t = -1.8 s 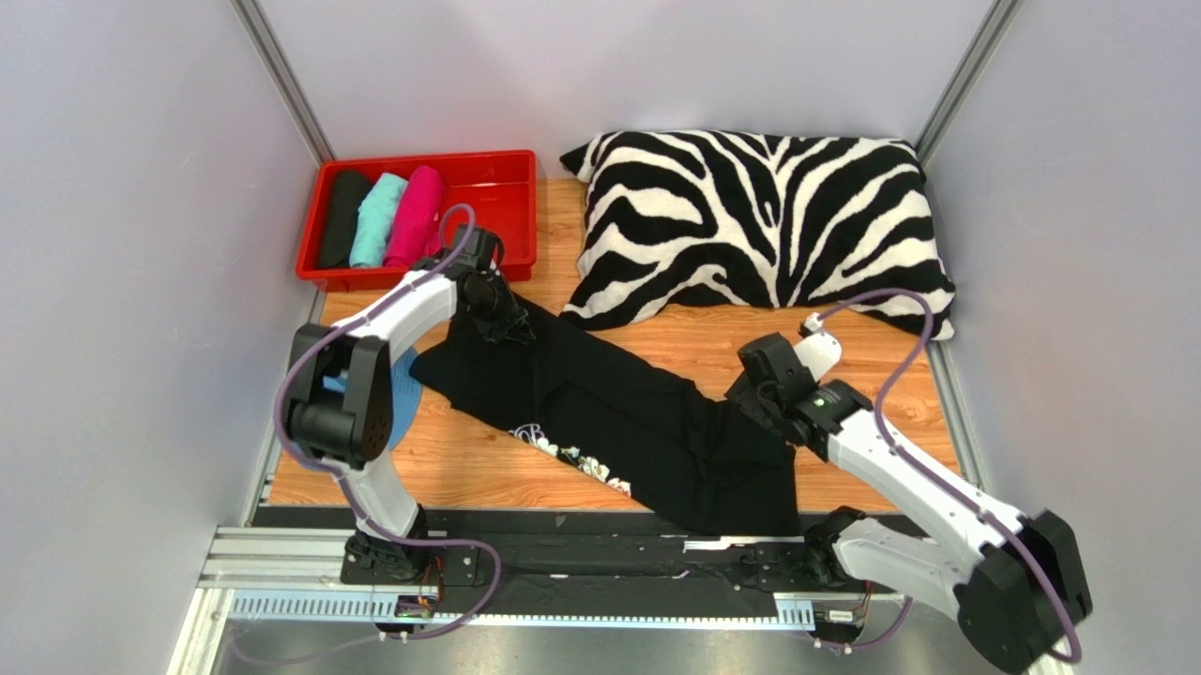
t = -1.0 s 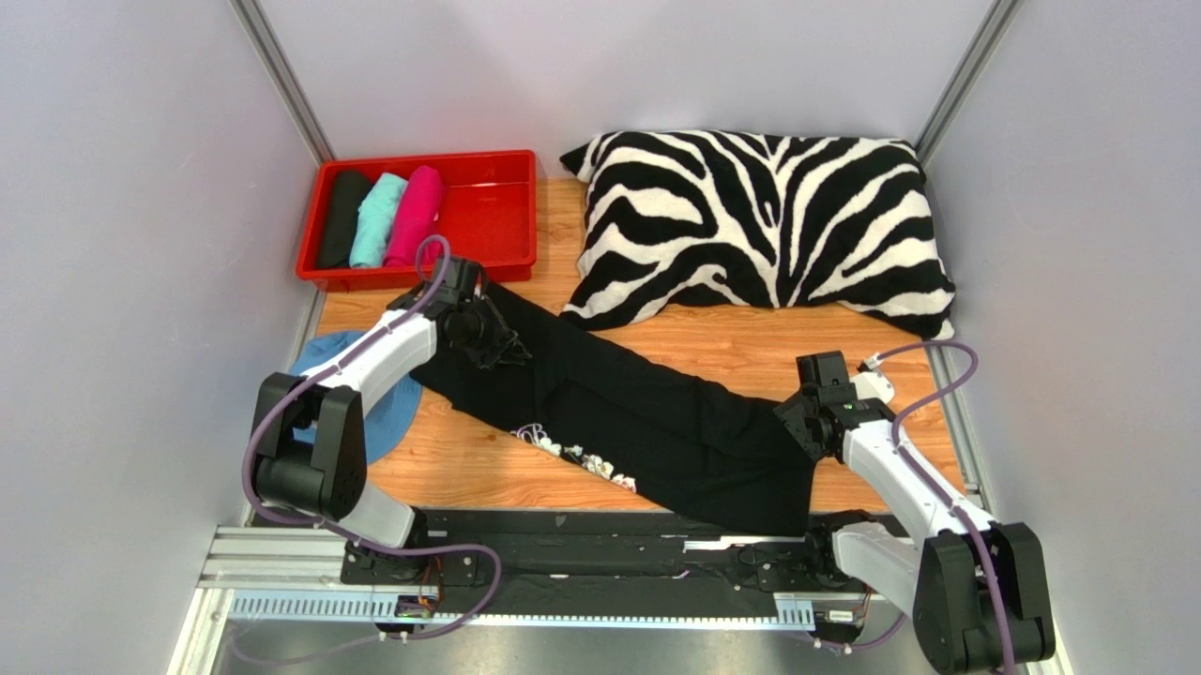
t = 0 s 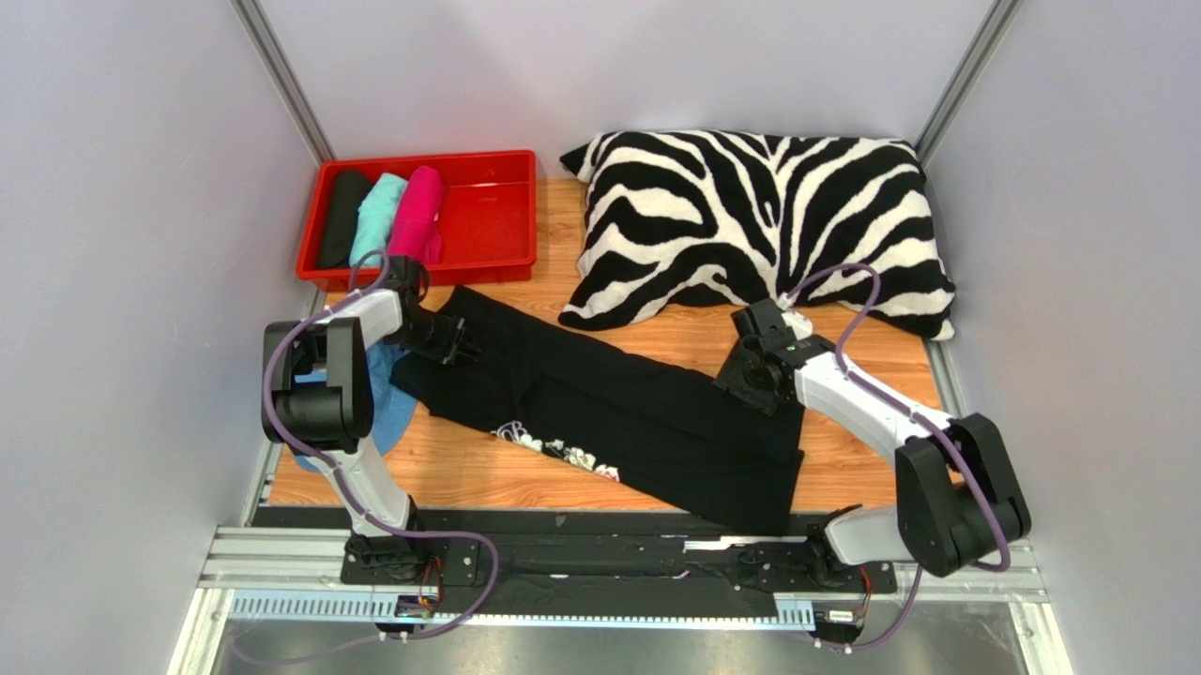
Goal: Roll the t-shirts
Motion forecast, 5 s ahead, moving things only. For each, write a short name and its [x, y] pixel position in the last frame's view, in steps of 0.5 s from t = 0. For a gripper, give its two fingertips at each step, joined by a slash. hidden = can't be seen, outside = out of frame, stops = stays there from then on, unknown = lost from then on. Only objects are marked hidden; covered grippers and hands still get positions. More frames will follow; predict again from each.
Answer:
robot's left gripper: [474, 359]/[476, 353] [448, 352]/[450, 346] [502, 324]/[513, 315] [687, 455]/[707, 459] [743, 497]/[767, 507] [755, 499]/[776, 510] [753, 505]/[766, 512] [749, 506]/[749, 506] [754, 503]/[754, 503] stops
robot's right gripper: [722, 387]/[746, 401] [710, 384]/[734, 397] [745, 367]/[769, 382] [798, 370]/[820, 390] [813, 377]/[835, 402] [813, 396]/[834, 423] [815, 398]/[836, 425] [810, 405]/[828, 425] [790, 392]/[807, 408] [786, 392]/[796, 402] [779, 387]/[790, 398]

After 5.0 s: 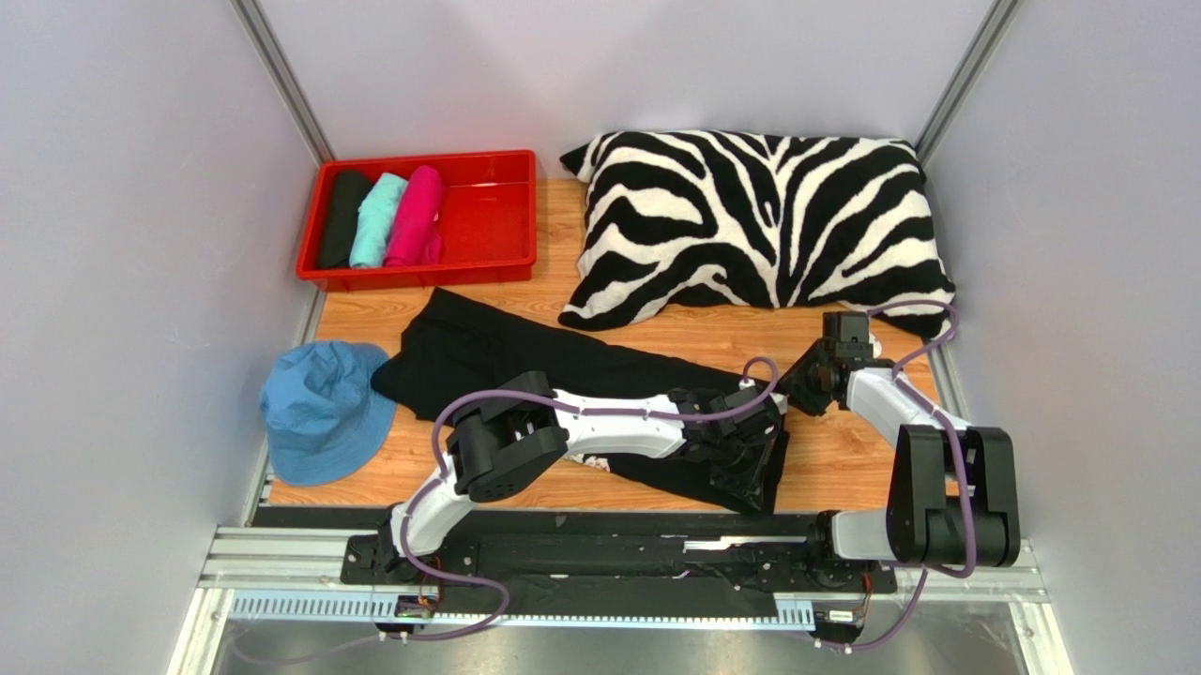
black t-shirt with floral print: [585, 403] [585, 403] [577, 399] [564, 398] stops
robot's left gripper: [760, 506]/[760, 506] [759, 500]/[759, 500] [726, 485]/[726, 485] [696, 487]/[696, 487] [679, 489]/[685, 490] [681, 467]/[681, 467] [682, 479]/[682, 479] [680, 486]/[680, 486] [689, 459]/[689, 459] [704, 424]/[704, 424] [698, 429]/[698, 429]
robot's right gripper: [778, 388]/[789, 398] [792, 396]/[792, 396] [773, 379]/[773, 379] [739, 368]/[739, 368] [711, 359]/[727, 367] [731, 350]/[735, 353] [724, 394]/[724, 394] [722, 384]/[722, 384] [724, 422]/[724, 422] [717, 421]/[717, 421] [731, 386]/[737, 390]

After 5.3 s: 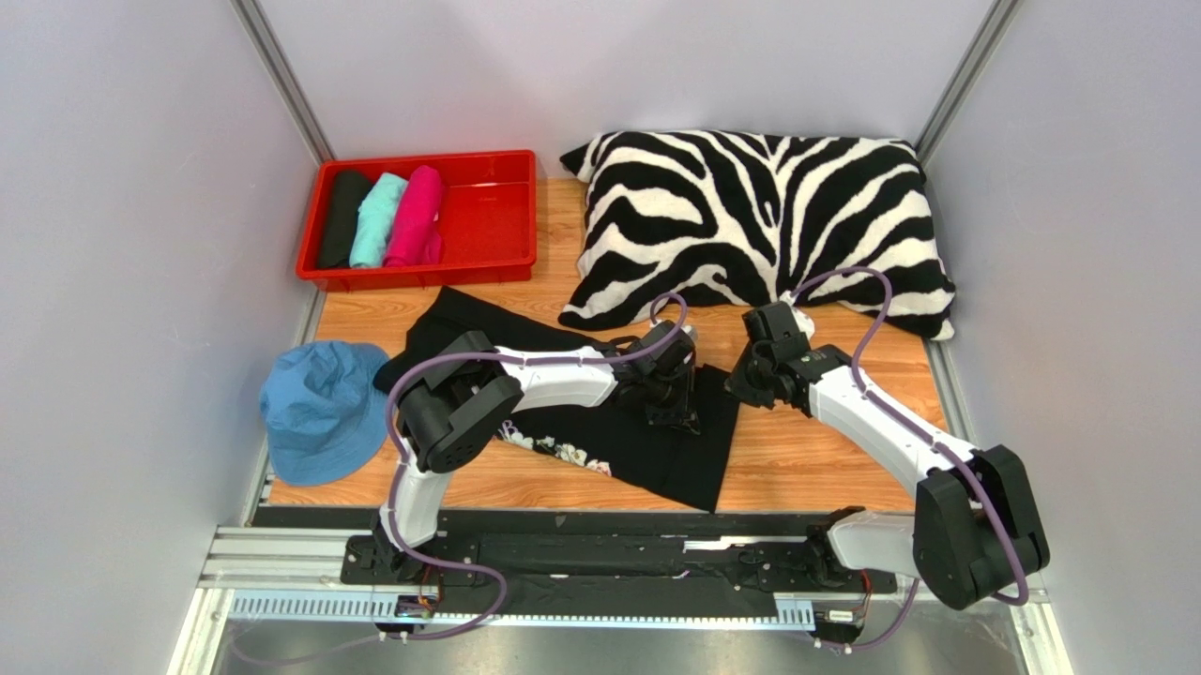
robot's left gripper: [697, 429]/[697, 429] [698, 435]/[698, 435] [693, 443]/[693, 443] [706, 496]/[712, 497] [713, 492]/[733, 502] [700, 492]/[719, 507] [706, 498]/[720, 509] [707, 506]/[707, 506] [697, 508]/[697, 508] [706, 510]/[706, 510] [719, 501]/[719, 501]
robot's right gripper: [727, 390]/[728, 391] [718, 414]/[718, 414] [713, 410]/[713, 411] [749, 375]/[755, 381] [756, 367]/[771, 379] [749, 371]/[763, 382] [748, 379]/[761, 390] [742, 385]/[756, 396] [734, 389]/[748, 398] [737, 390]/[744, 395] [748, 385]/[749, 385]

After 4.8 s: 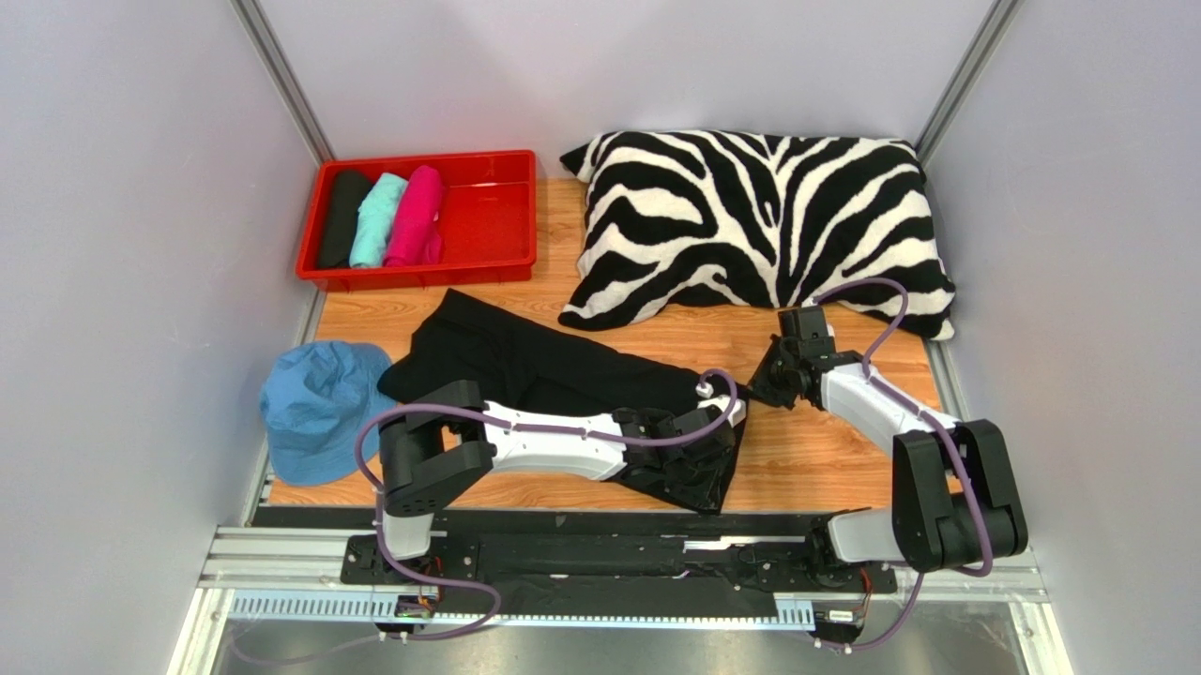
robot's left gripper: [716, 505]/[716, 505] [711, 495]/[711, 495] [691, 492]/[691, 492] [683, 492]/[683, 492] [685, 493]/[685, 493] [685, 494]/[685, 494] [687, 491]/[687, 491] [678, 491]/[678, 491] stops
robot's right gripper: [746, 390]/[747, 391] [742, 375]/[742, 375] [727, 375]/[728, 375] [711, 364]/[730, 370] [719, 372]/[749, 382] [716, 385]/[736, 391] [727, 377]/[731, 378] [713, 368]/[740, 373] [724, 372]/[746, 378] [729, 387]/[735, 389] [718, 384]/[720, 385]

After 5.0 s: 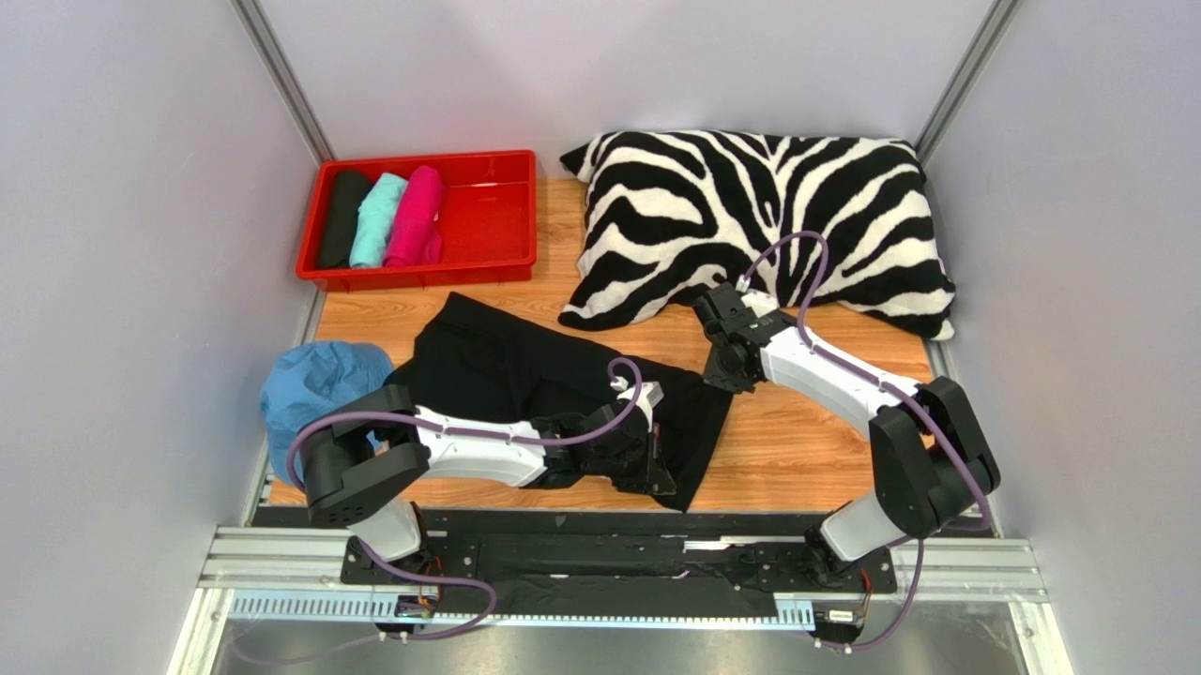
robot's right gripper: [720, 384]/[721, 385] [703, 386]/[704, 386] [696, 388]/[696, 388] [694, 388]/[694, 388] [691, 383]/[696, 385] [700, 360]/[706, 362] [706, 375]/[710, 376] [697, 372]/[710, 374] [714, 368]/[738, 375] [702, 395]/[726, 406] [702, 400]/[725, 411]

